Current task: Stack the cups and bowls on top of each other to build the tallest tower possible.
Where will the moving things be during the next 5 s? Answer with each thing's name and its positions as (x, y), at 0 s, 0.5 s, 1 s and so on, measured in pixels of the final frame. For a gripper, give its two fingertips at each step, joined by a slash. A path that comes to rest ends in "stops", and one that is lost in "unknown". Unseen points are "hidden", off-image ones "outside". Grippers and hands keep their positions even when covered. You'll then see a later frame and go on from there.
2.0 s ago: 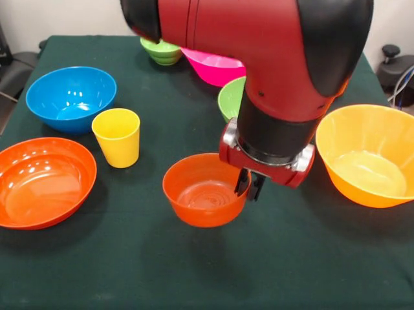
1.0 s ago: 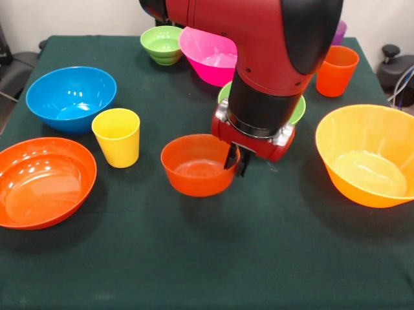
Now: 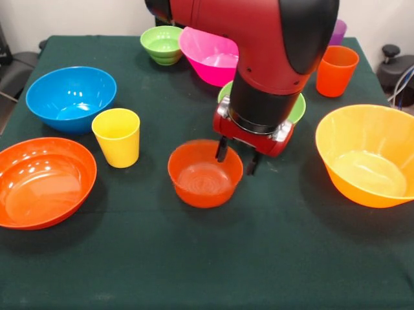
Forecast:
robot gripper: (219, 160)/(250, 174) (221, 169)/(256, 184) (217, 174)/(252, 189) (210, 170)/(244, 185) (200, 136)/(232, 151) (194, 111)/(224, 127) (199, 98)/(227, 114) (204, 96)/(232, 111) (207, 88)/(236, 101) (208, 81)/(237, 95) (205, 81)/(234, 95)

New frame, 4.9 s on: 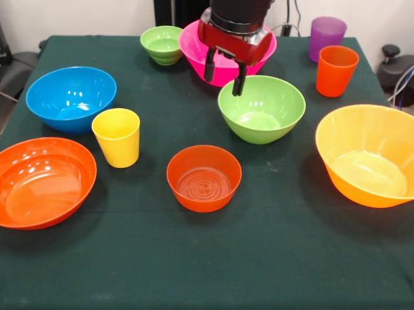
large green bowl: (261, 109) (261, 109) (261, 109) (261, 109) (261, 109) (261, 109) (261, 109) (254, 105) (250, 103) (254, 104) (258, 105)
robot gripper: (208, 81)/(237, 95) (200, 81)/(229, 96) (195, 83)/(223, 98) (202, 90)/(230, 104) (206, 93)/(233, 107) (206, 94)/(233, 108) (203, 96)/(231, 109) (202, 104)/(229, 115) (202, 107)/(229, 118) (205, 109)/(232, 119) (207, 113)/(234, 123)

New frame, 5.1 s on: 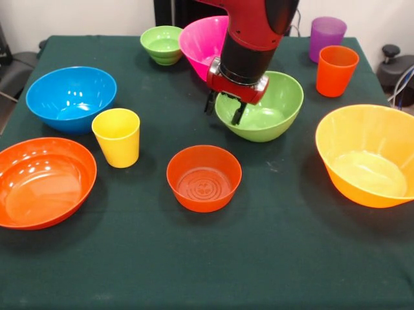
large green bowl: (259, 106) (259, 103) (259, 103) (259, 104) (267, 114) (268, 116) (271, 119) (274, 121) (274, 121) (279, 124) (298, 117)
large yellow bowl: (375, 156) (375, 156) (375, 156) (375, 156) (375, 156) (375, 156) (375, 156) (375, 156) (380, 157) (382, 160) (396, 162)
robot gripper: (208, 114)/(235, 125) (209, 116)/(237, 125) (209, 117)/(236, 127) (209, 118)/(237, 127) (217, 118)/(235, 122) (218, 119)/(235, 122) (223, 123)/(237, 126) (230, 118)/(241, 119) (235, 115)/(246, 117) (245, 116)/(256, 118) (261, 113)/(272, 114)

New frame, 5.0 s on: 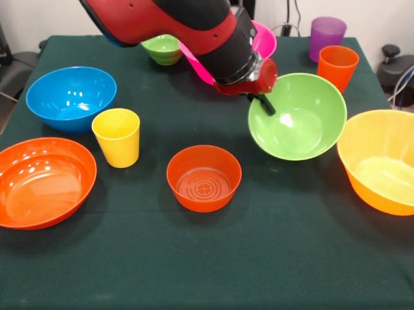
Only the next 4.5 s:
large green bowl: (298, 117) (314, 105) (312, 105) (299, 104) (274, 90) (243, 69) (247, 55) (252, 43) (242, 26) (259, 24)
large yellow bowl: (396, 162) (405, 165) stops
robot gripper: (261, 113)/(272, 114) (270, 109)/(281, 109) (268, 112)/(279, 106) (254, 109)/(266, 98) (229, 93)/(240, 82) (197, 70)/(208, 63) (197, 57)/(210, 47) (201, 44)/(214, 32) (197, 28)/(209, 18) (213, 25)/(225, 13)

